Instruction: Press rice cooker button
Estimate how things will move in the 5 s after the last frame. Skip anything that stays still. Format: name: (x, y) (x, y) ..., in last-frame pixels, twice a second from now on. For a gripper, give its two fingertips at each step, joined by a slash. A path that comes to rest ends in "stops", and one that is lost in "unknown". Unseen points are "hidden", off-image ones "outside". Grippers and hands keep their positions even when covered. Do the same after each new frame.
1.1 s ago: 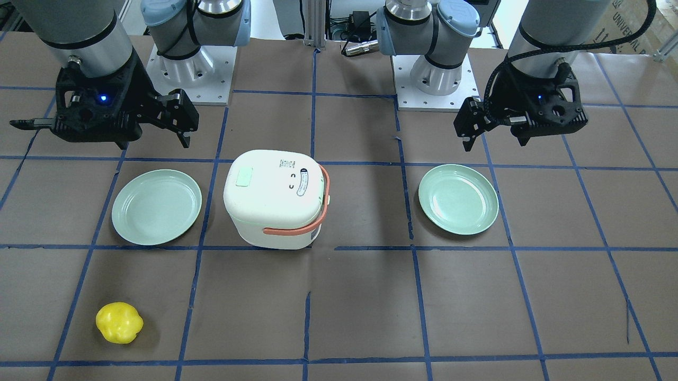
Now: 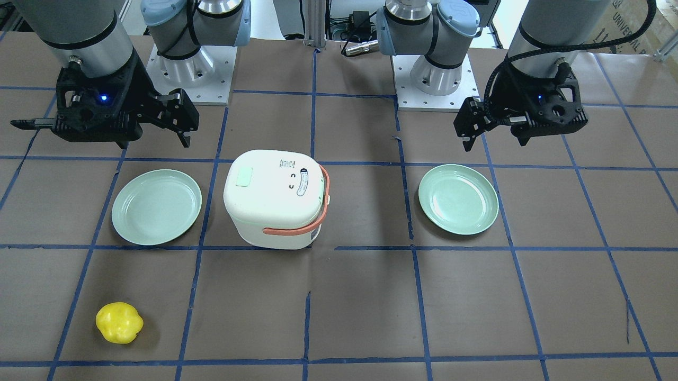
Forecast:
robot's right gripper: (185, 143)/(128, 144) (185, 144)/(128, 145) (185, 144)/(128, 145) (191, 146)/(135, 148) (225, 150)/(204, 151) (239, 166)/(238, 166) (243, 173)/(242, 173) (245, 178)/(244, 178) stops

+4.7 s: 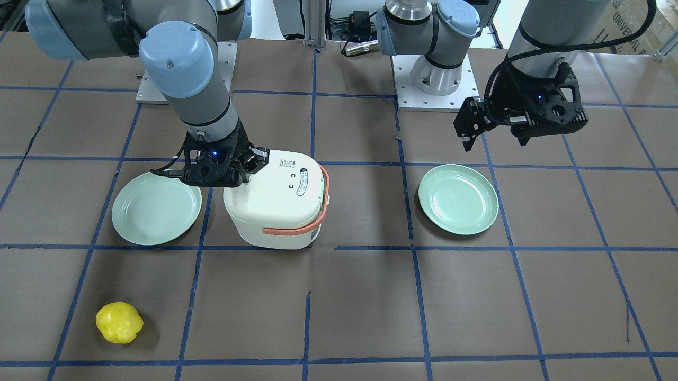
robot's right gripper: (246, 179)/(245, 179) (246, 178)/(245, 178) (245, 179)/(244, 178) (250, 176)/(232, 176) (213, 156)/(179, 155) (192, 139)/(140, 138) stops

